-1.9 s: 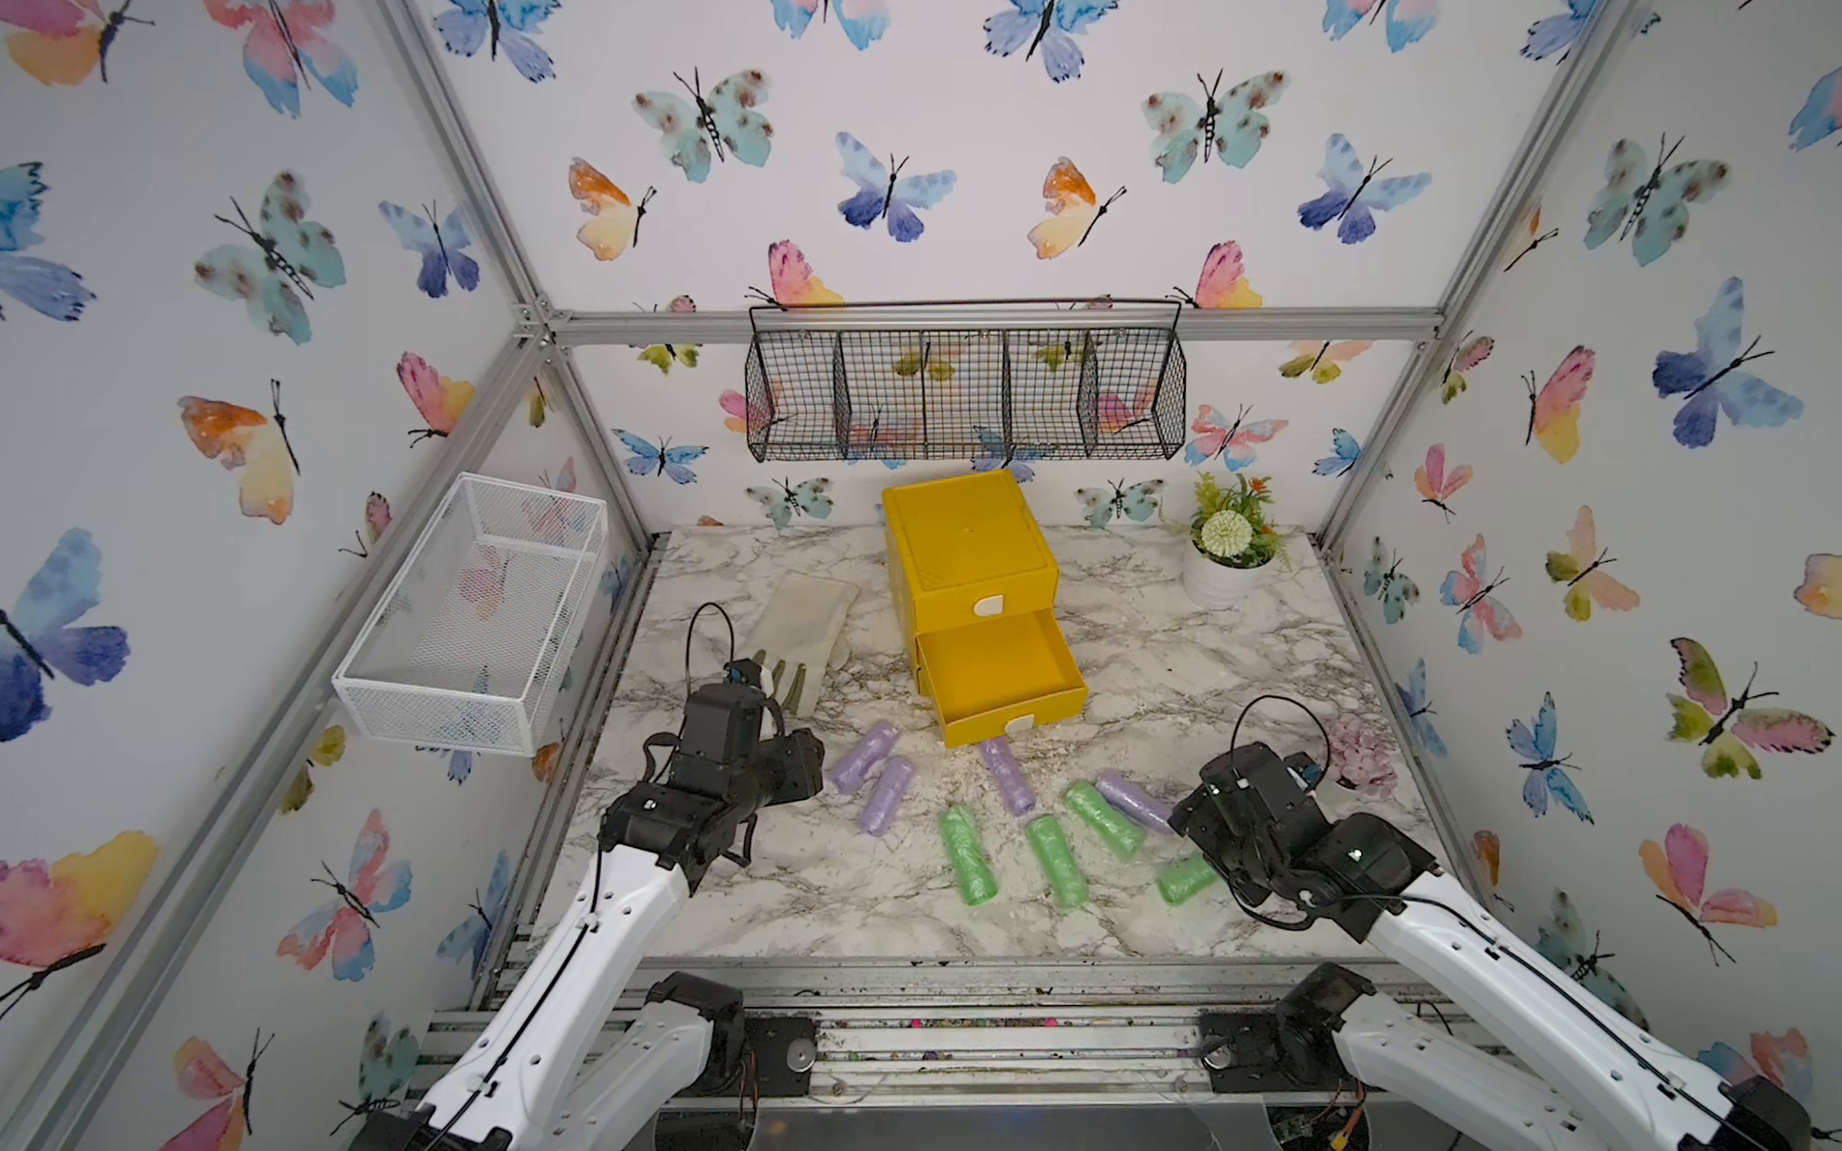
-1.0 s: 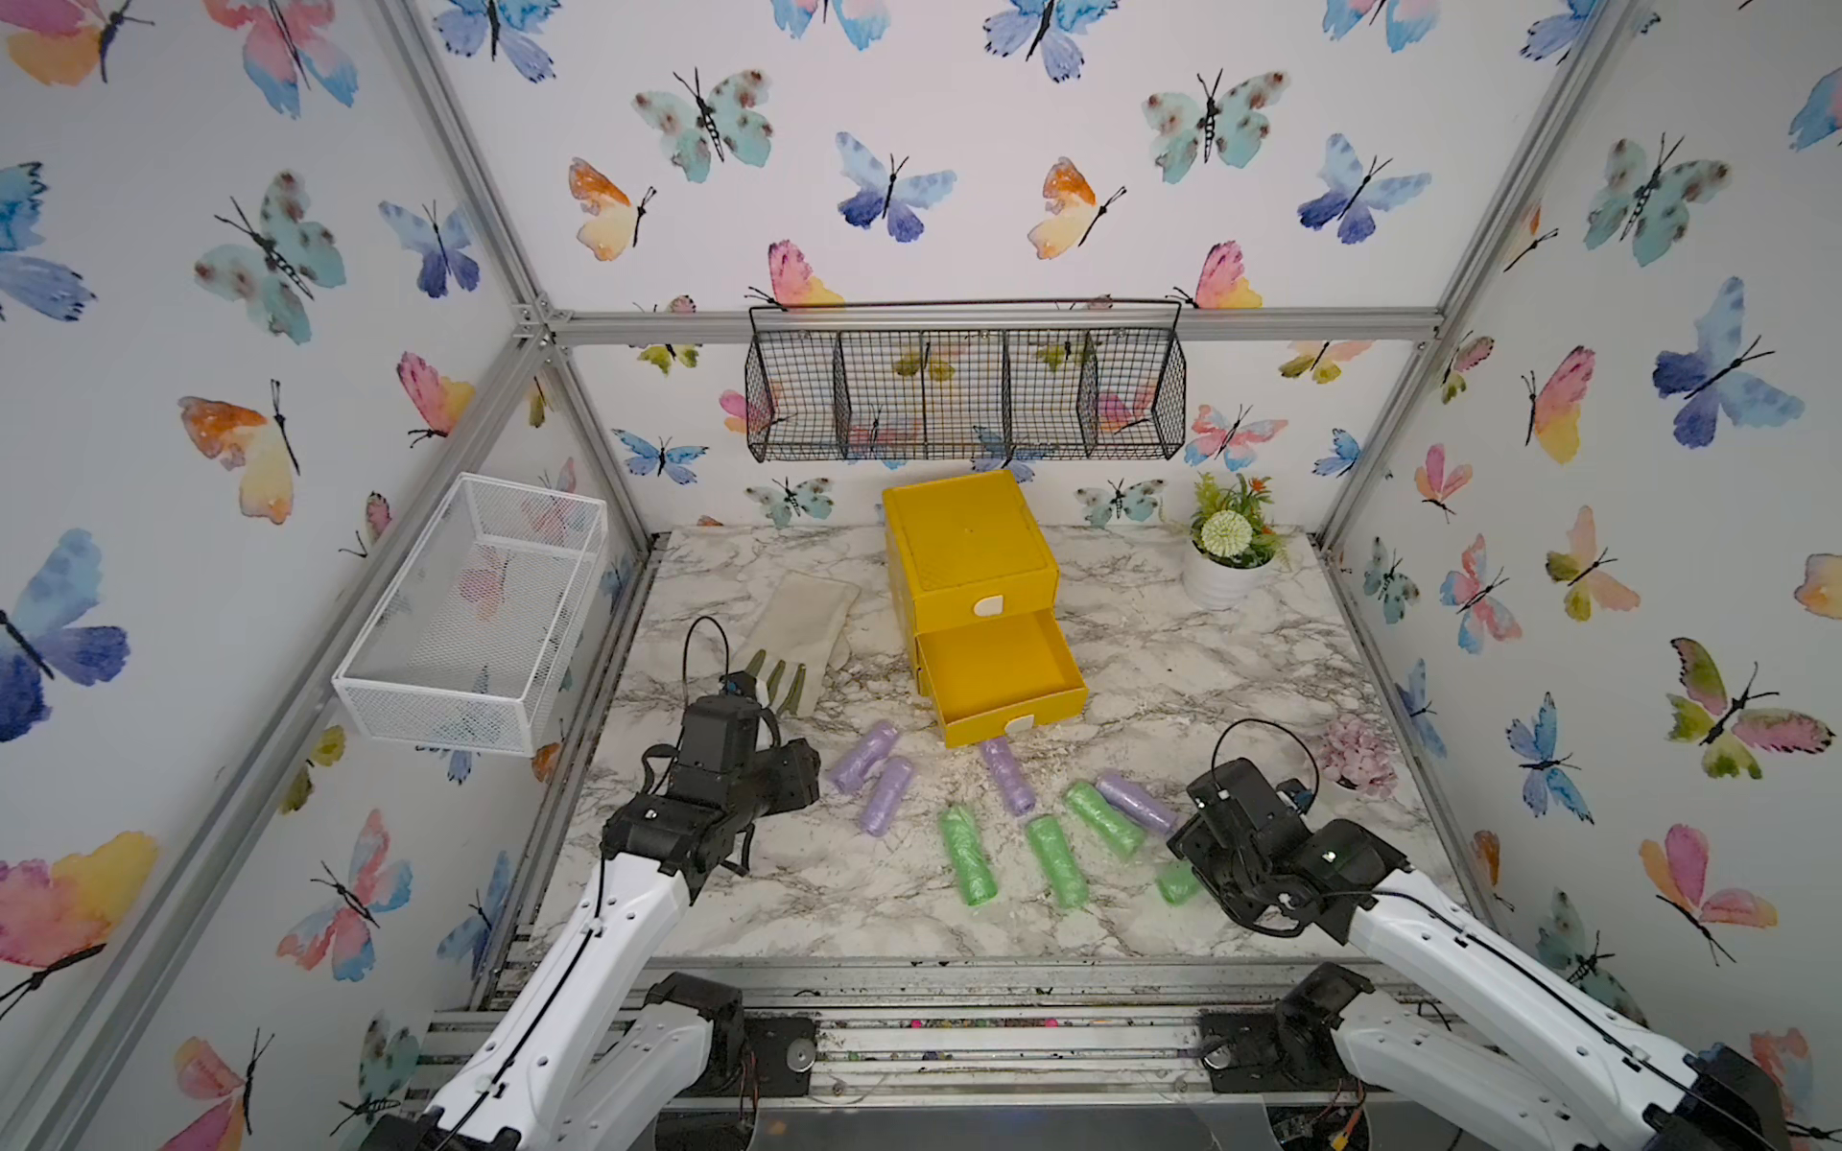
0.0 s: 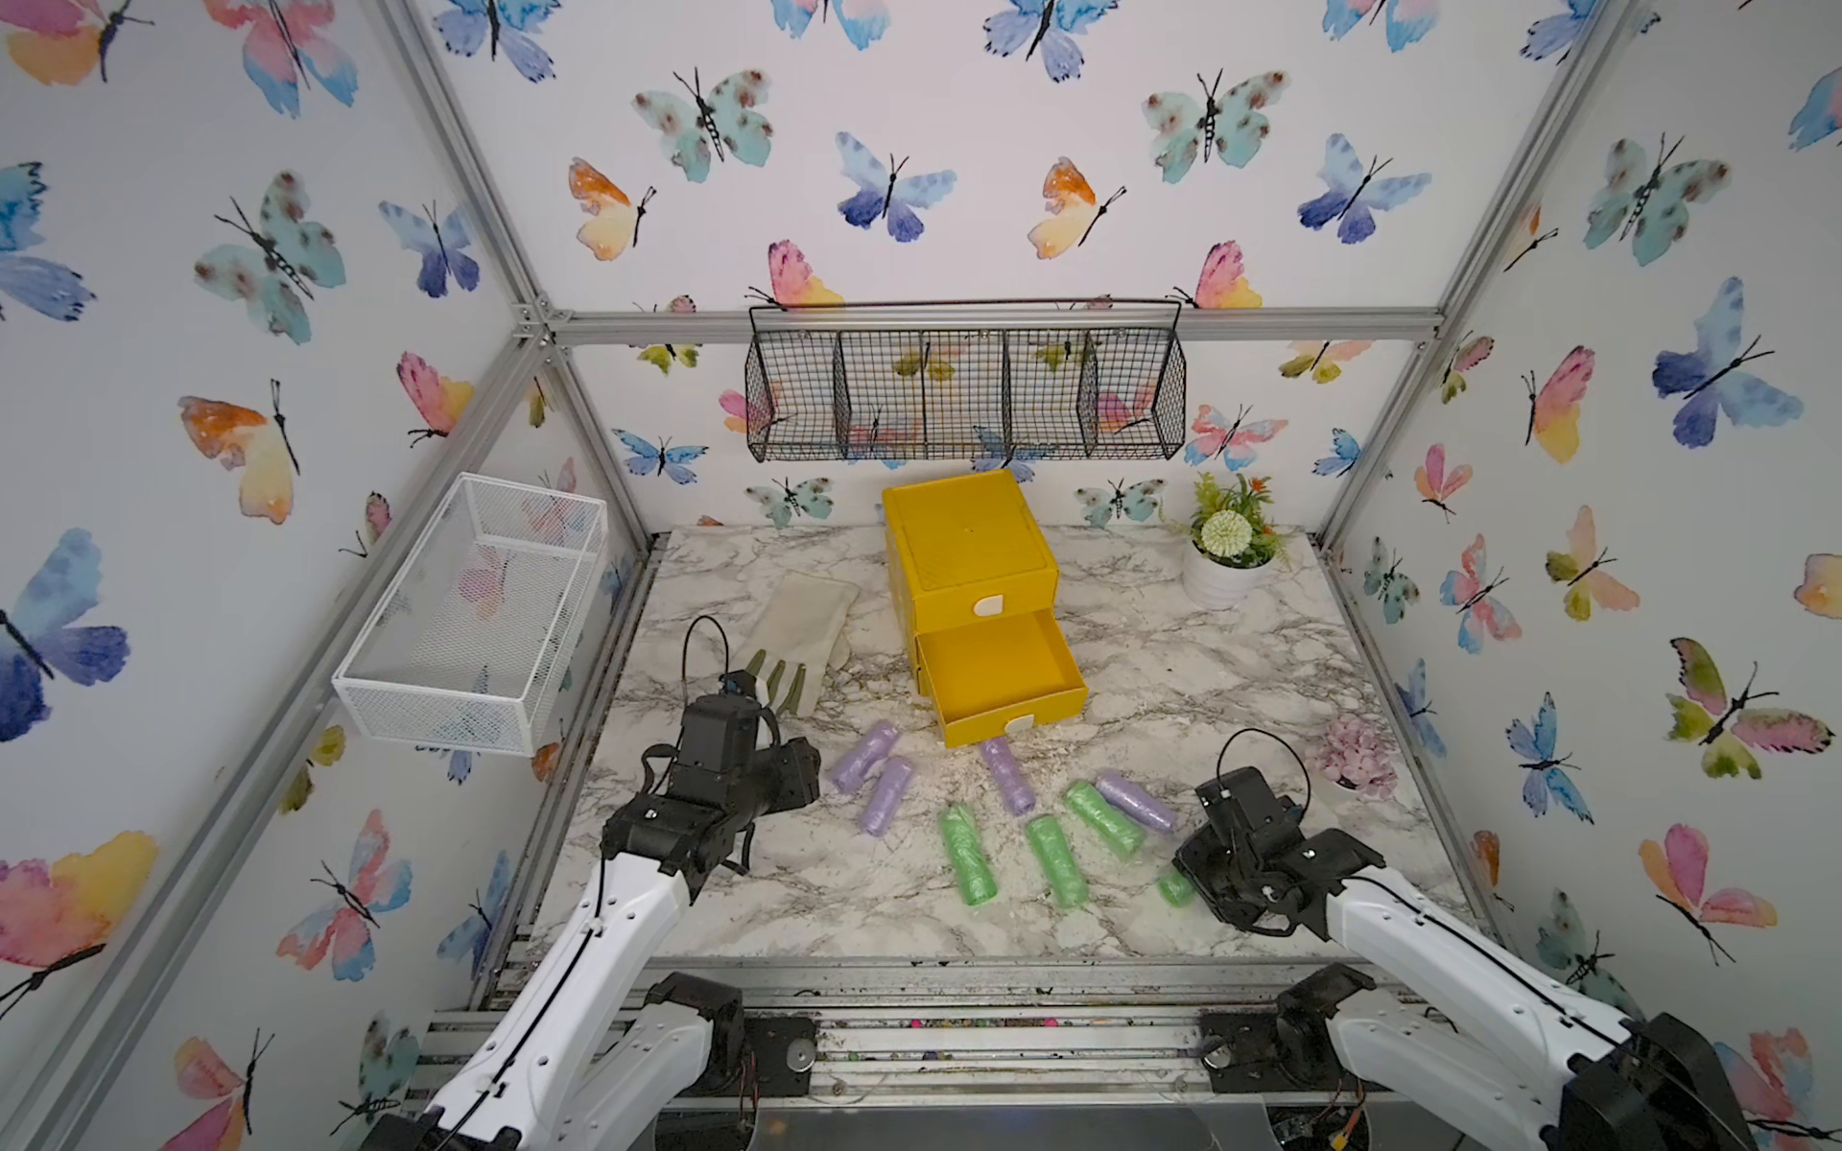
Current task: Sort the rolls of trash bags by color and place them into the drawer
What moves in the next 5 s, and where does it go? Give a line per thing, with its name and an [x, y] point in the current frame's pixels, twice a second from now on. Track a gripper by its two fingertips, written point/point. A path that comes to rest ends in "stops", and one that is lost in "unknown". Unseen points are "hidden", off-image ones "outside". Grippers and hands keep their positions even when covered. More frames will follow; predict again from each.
green trash bag roll: [1197, 869] [1199, 845] [1138, 743] [1027, 672] [1016, 658] [1011, 650] stops
right gripper: [1183, 855]/[1203, 886] [1185, 831]/[1205, 862] [1126, 734]/[1149, 763] [1018, 661]/[1041, 690] [1010, 650]/[1030, 676] [1004, 640]/[1023, 667] [998, 630]/[1015, 659] [996, 627]/[1016, 665] [1000, 625]/[1020, 665] [1025, 622]/[1045, 663] [1088, 642]/[1108, 682]

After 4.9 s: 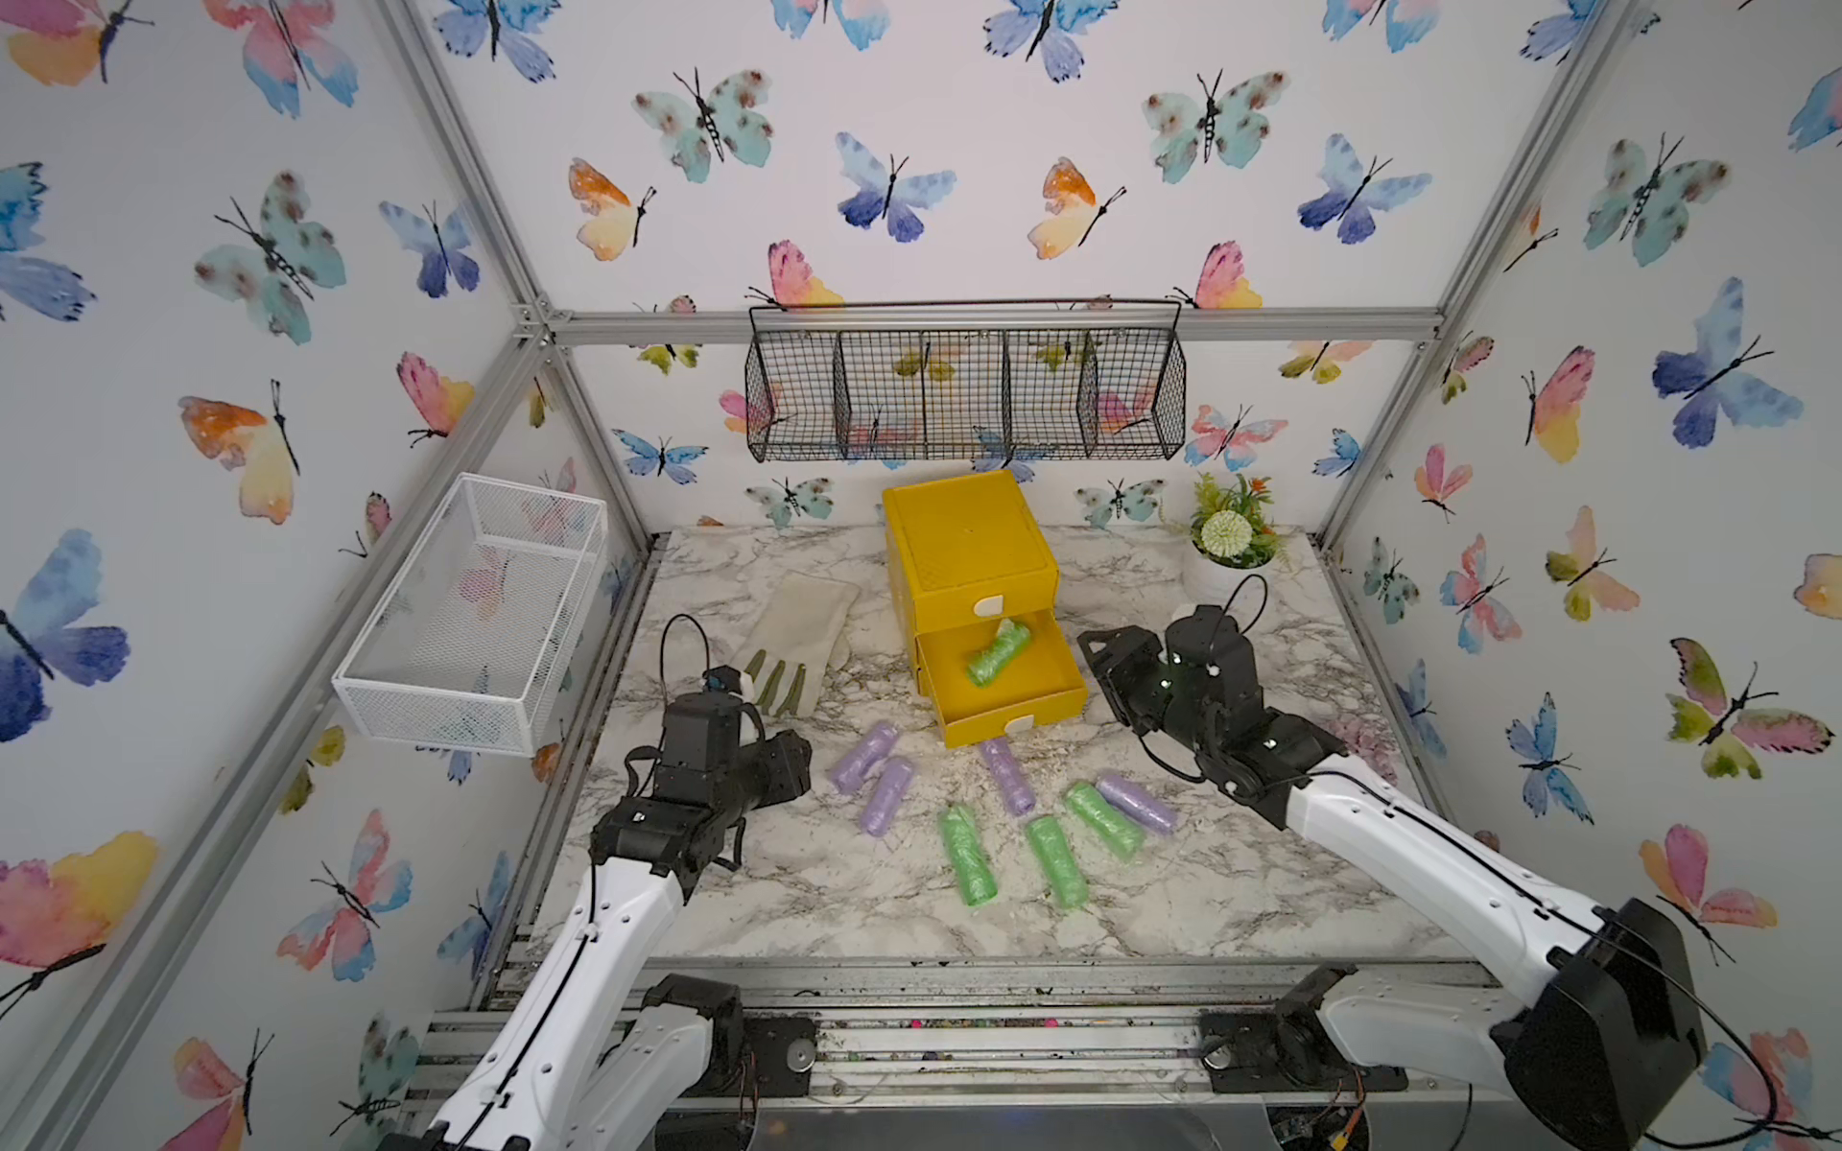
green trash bag roll: [967, 855] [967, 855] [967, 855] [967, 855] [967, 855] [965, 853] [954, 815] [923, 715] [975, 606] [1008, 628] [1017, 644]
left gripper: [774, 745]/[806, 763] [854, 768]/[883, 790] [923, 827]/[959, 837] [945, 848]/[989, 850] [947, 851]/[991, 851] [947, 852]/[985, 852] [935, 819]/[971, 820] [900, 728]/[940, 734] [949, 604]/[987, 626] [988, 620]/[1020, 643] [1001, 633]/[1031, 658]
right gripper: [1079, 636]/[1099, 676] [1145, 681]/[1161, 719] [1169, 704]/[1184, 741] [1169, 712]/[1184, 747] [1169, 719]/[1183, 753] [1169, 722]/[1183, 757] [1168, 722]/[1183, 757] [1166, 722]/[1183, 760] [1182, 725]/[1199, 762] stops

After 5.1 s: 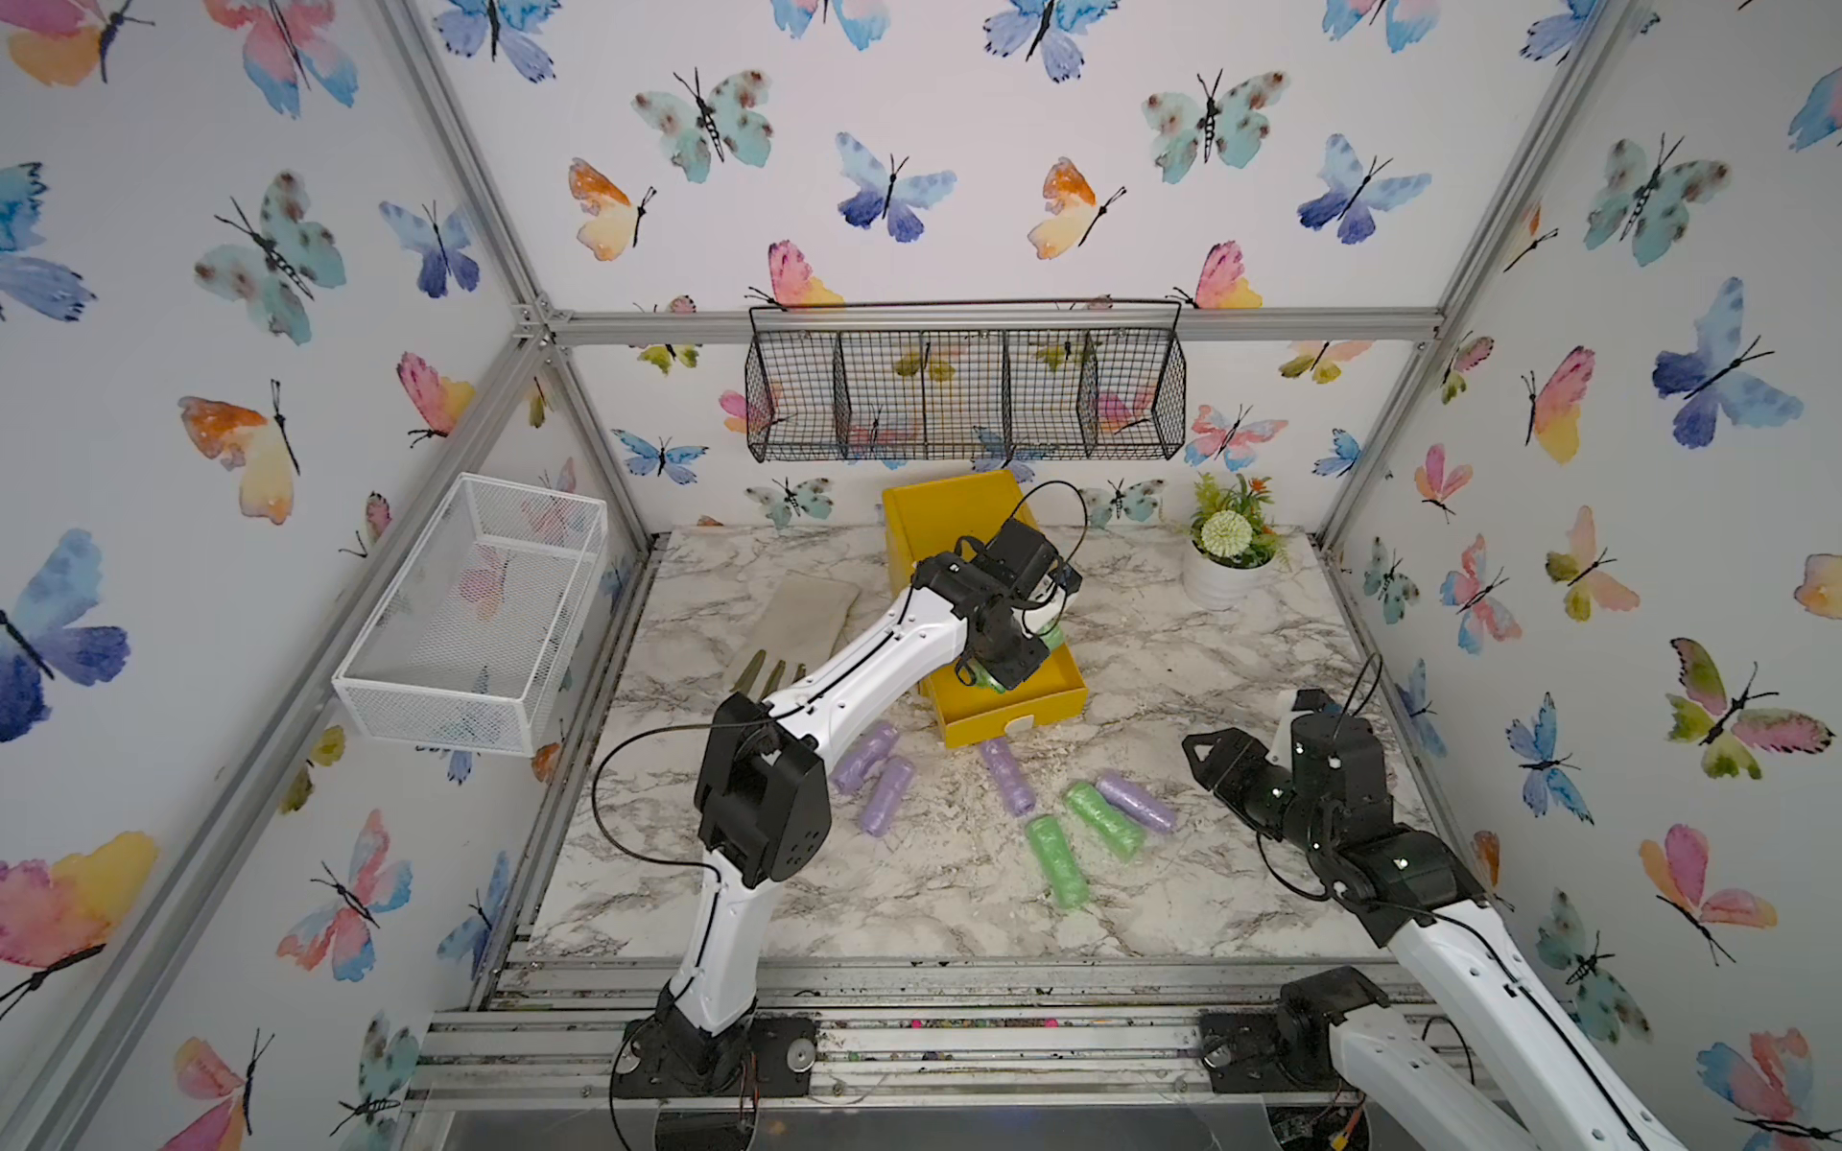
left gripper: [1004, 636]/[1033, 662] [1004, 641]/[1032, 667] [1004, 645]/[1030, 670] [1003, 643]/[1032, 670] [1004, 638]/[1037, 667] [1010, 630]/[1048, 659] [1016, 593]/[1059, 613] [910, 670]/[950, 676] [864, 692]/[905, 697] [818, 714]/[861, 717] [800, 722]/[843, 725]
right gripper: [1183, 737]/[1197, 774] [1182, 741]/[1197, 775] [1180, 744]/[1197, 778] [1180, 745]/[1197, 780] [1179, 745]/[1196, 780] [1177, 745]/[1194, 780] [1169, 742]/[1186, 777] [1154, 734]/[1174, 771] [1139, 749]/[1157, 783] [1123, 765]/[1141, 795] [1108, 782]/[1127, 812]

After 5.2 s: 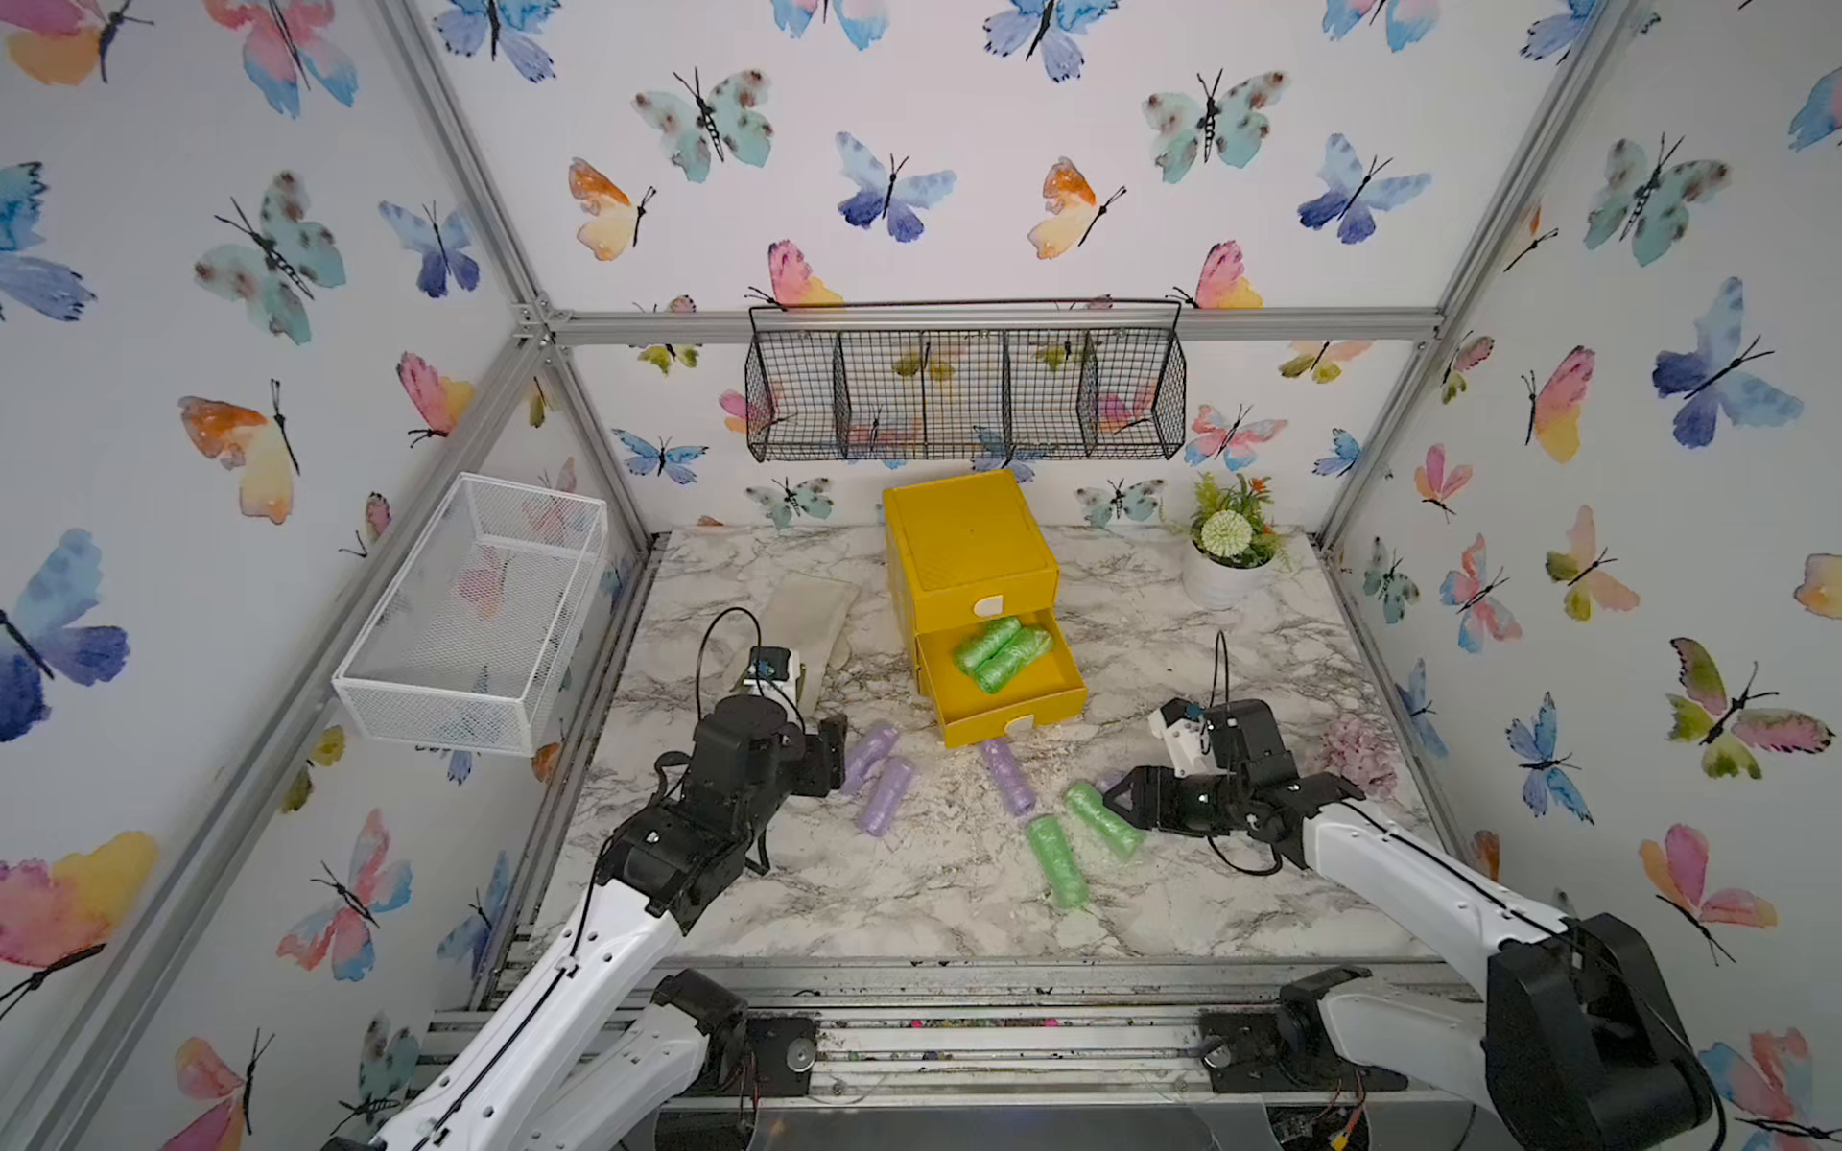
green trash bag roll: [1102, 817] [1102, 817] [1101, 820] [1099, 823] [1099, 823] [1097, 788] [1077, 728] [1057, 668] [1040, 663] [1036, 672] [1034, 678]
right gripper: [1102, 788]/[1123, 820] [1095, 792]/[1103, 824] [1098, 798]/[1090, 827] [1109, 806]/[1088, 829] [1111, 811]/[1088, 829] [1111, 777]/[1088, 794] [1081, 718]/[1079, 739] [1051, 659]/[1070, 684] [1026, 650]/[1049, 678] [1019, 657]/[1042, 686] [1019, 664]/[1040, 692]

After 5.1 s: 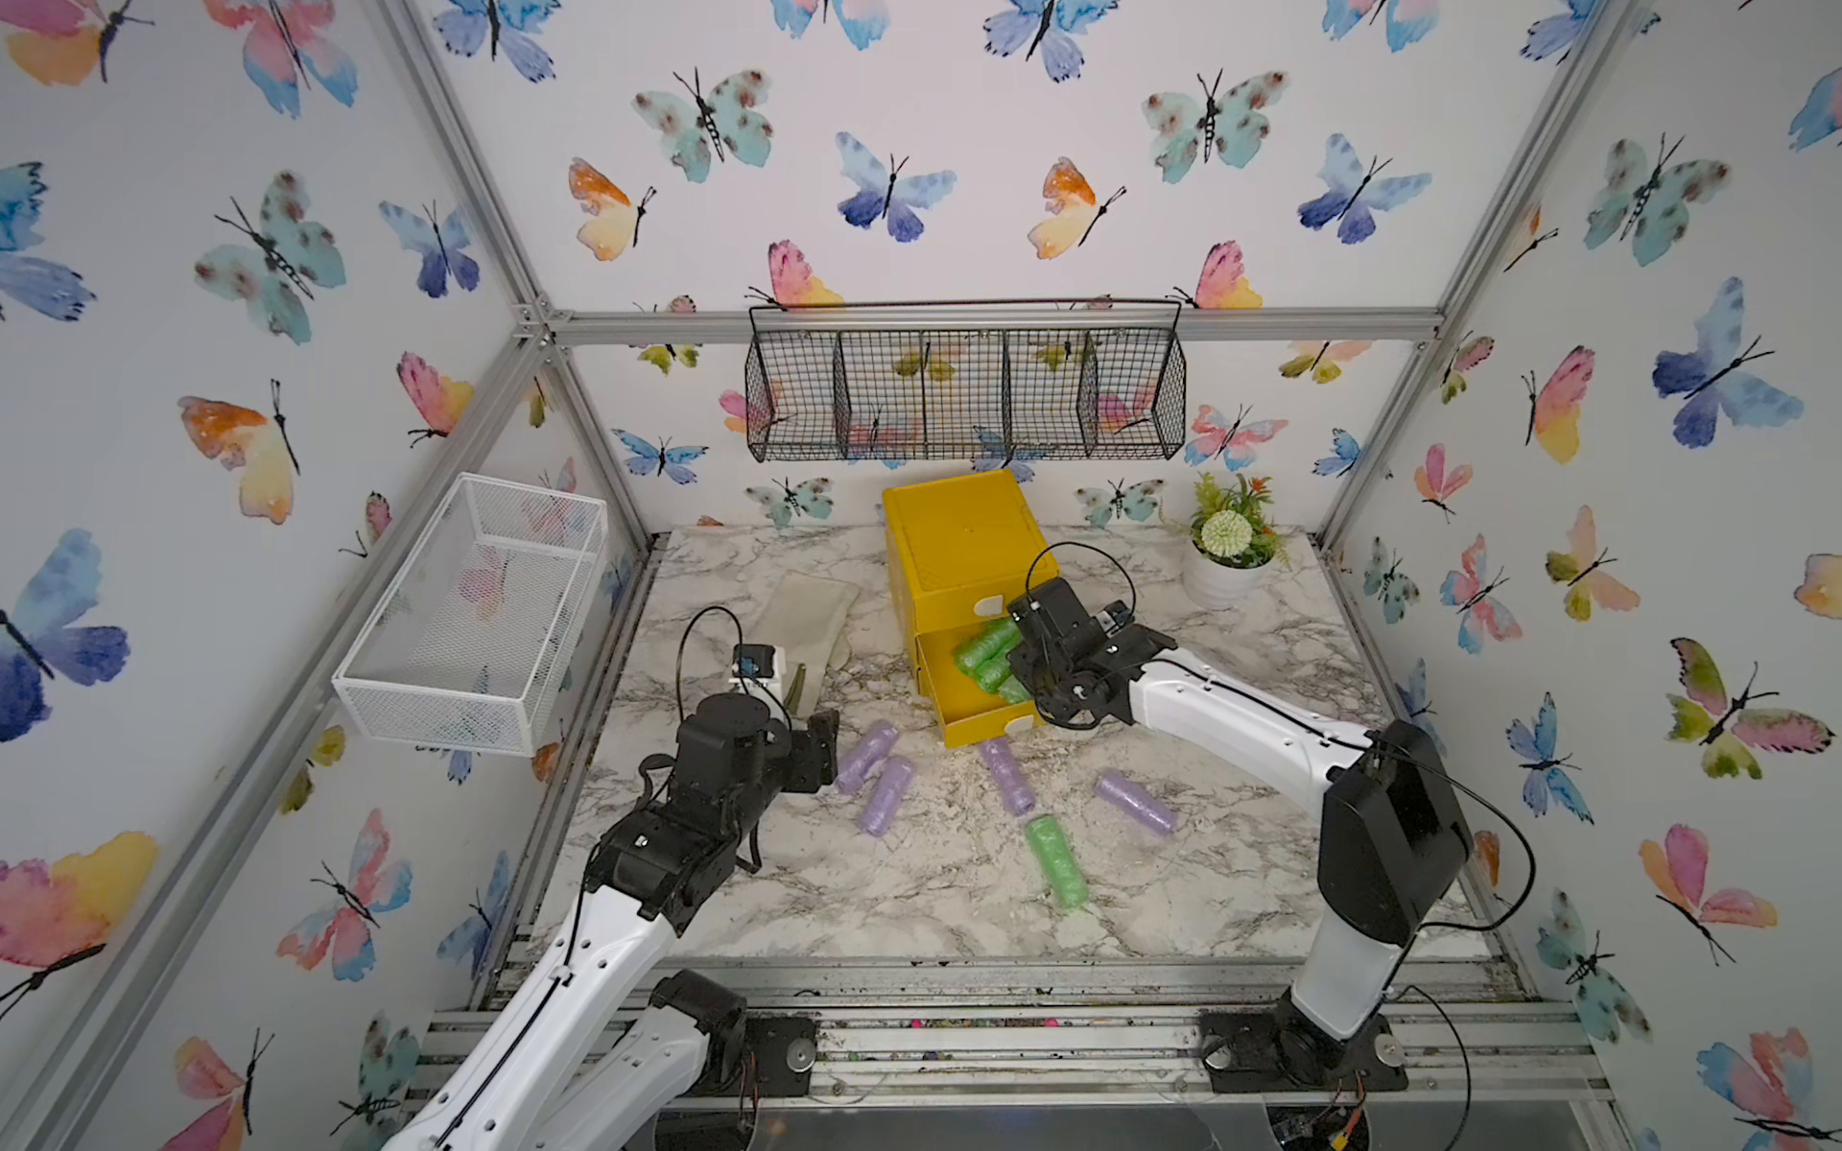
left gripper: [792, 716]/[835, 719] [792, 716]/[835, 719] [790, 716]/[833, 719] [791, 717]/[834, 720] [802, 719]/[845, 722] [947, 814]/[984, 823] [1031, 845]/[1081, 851] [1039, 854]/[1083, 856] [1036, 857]/[1072, 857] [1041, 821]/[1078, 825] [984, 717]/[1022, 725]
right gripper: [1019, 665]/[1039, 693] [1019, 665]/[1039, 696] [1017, 660]/[1041, 695] [1042, 653]/[1063, 691] [1141, 694]/[1141, 739] [1197, 734]/[1186, 777] [1241, 736]/[1226, 782] [1249, 738]/[1235, 784] [1247, 741]/[1233, 787] [1232, 735]/[1220, 782] [1215, 736]/[1204, 782]

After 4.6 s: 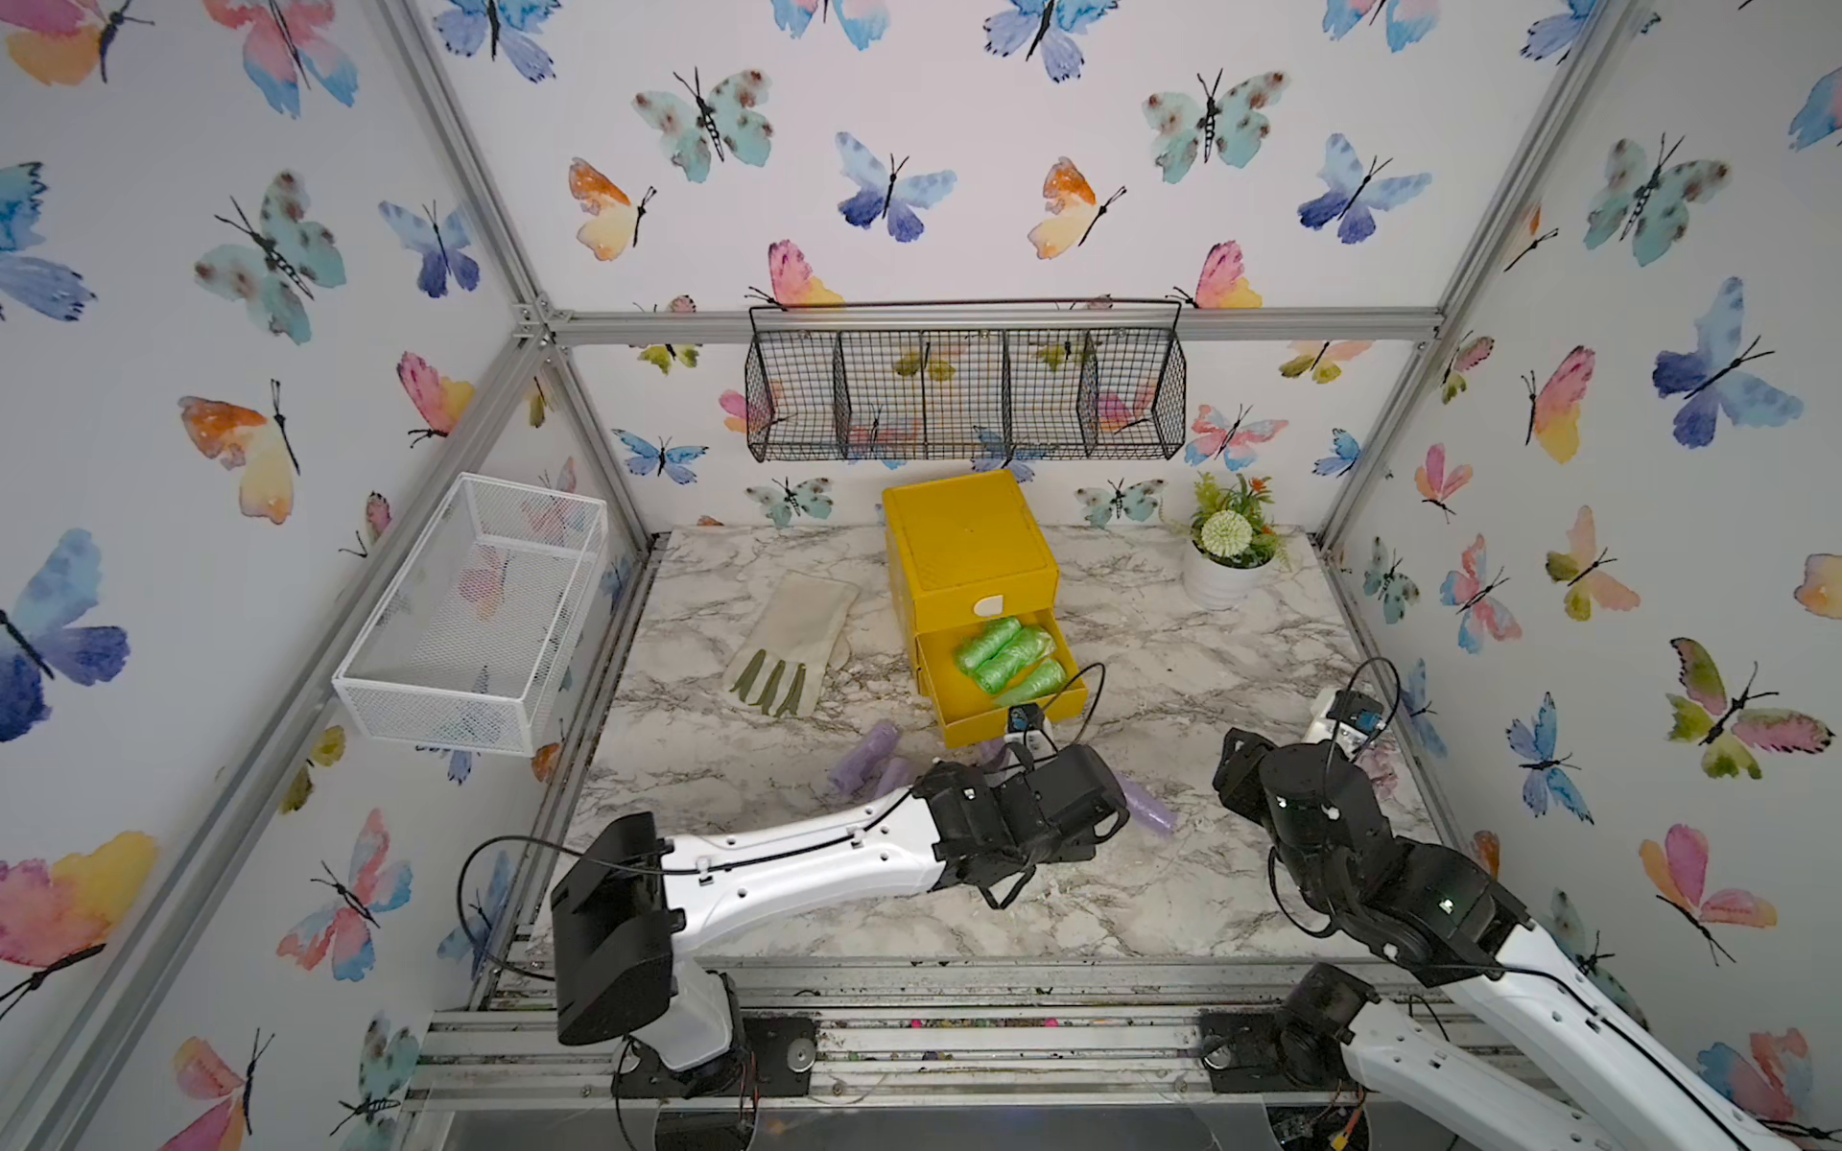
left gripper: [1042, 811]/[1079, 817] [970, 693]/[1007, 702] [953, 670]/[987, 682] [955, 668]/[990, 680] [949, 665]/[983, 677] stops
right gripper: [1229, 734]/[1217, 780] [1212, 737]/[1200, 783] [1200, 740]/[1192, 786] [1193, 742]/[1187, 788] stops

